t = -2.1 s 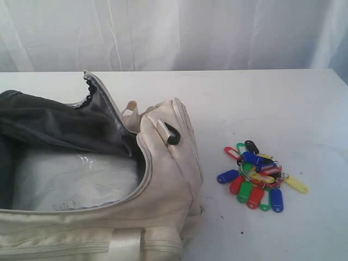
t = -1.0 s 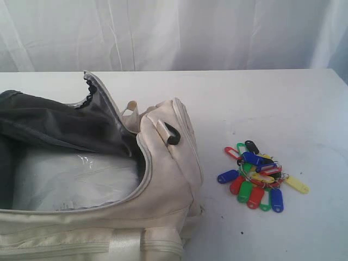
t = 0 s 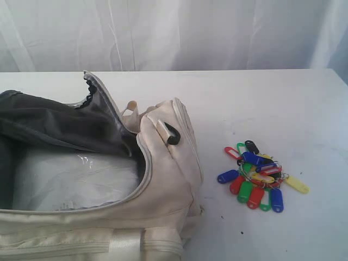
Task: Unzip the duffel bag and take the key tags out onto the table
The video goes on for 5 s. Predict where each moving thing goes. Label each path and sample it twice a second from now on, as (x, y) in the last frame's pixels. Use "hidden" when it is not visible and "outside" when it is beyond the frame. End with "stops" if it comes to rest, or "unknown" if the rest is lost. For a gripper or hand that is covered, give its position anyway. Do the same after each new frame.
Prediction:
cream duffel bag: (91, 179) (91, 179) (91, 179) (91, 179) (92, 179) (93, 178) (94, 178) (94, 178) (94, 177) (87, 167) (81, 163)

